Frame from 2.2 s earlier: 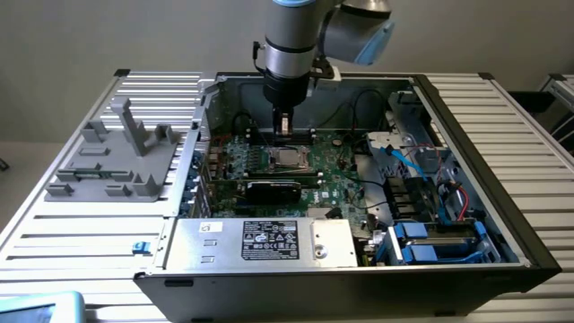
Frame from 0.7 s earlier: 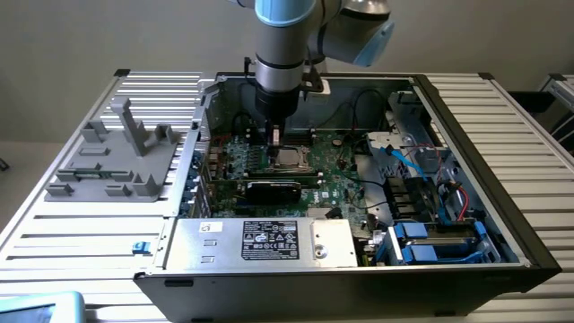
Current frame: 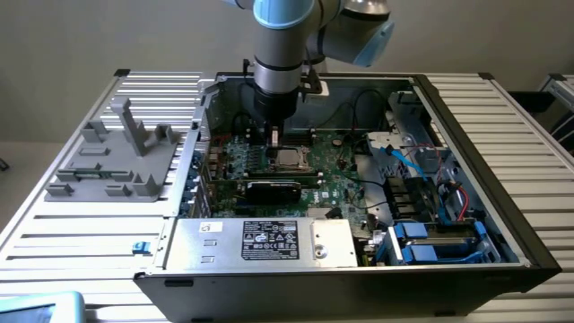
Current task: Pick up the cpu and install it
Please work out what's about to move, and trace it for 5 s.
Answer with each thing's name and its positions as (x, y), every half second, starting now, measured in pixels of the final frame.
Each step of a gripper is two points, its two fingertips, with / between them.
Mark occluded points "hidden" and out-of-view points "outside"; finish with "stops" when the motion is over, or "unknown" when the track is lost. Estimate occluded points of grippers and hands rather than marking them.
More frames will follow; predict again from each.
gripper: (271, 155)/(271, 155) (271, 156)/(271, 156) (270, 157)/(270, 157) (268, 157)/(268, 157) (263, 155)/(263, 154) (259, 148)/(259, 148) (256, 142)/(256, 142) (253, 136)/(253, 135) (252, 129)/(252, 129) (251, 122)/(251, 122) (250, 117)/(250, 116)

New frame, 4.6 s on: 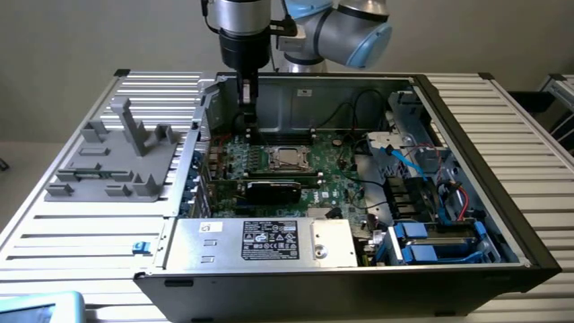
gripper: (250, 121)/(250, 121) (249, 116)/(249, 115) (249, 112)/(249, 112) stops

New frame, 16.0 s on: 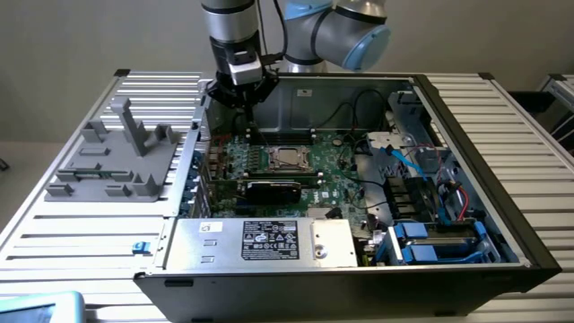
thin metal CPU socket lever: (262, 137) (262, 137) (262, 137) (262, 137) (262, 137) (264, 136) (269, 136) (277, 137) stops
gripper: (249, 119)/(250, 119) (249, 120)/(250, 120) (249, 123)/(249, 123) (249, 125)/(249, 124) (250, 125)/(251, 125) (256, 124)/(256, 124) (262, 124)/(262, 123) (268, 123)/(268, 123) stops

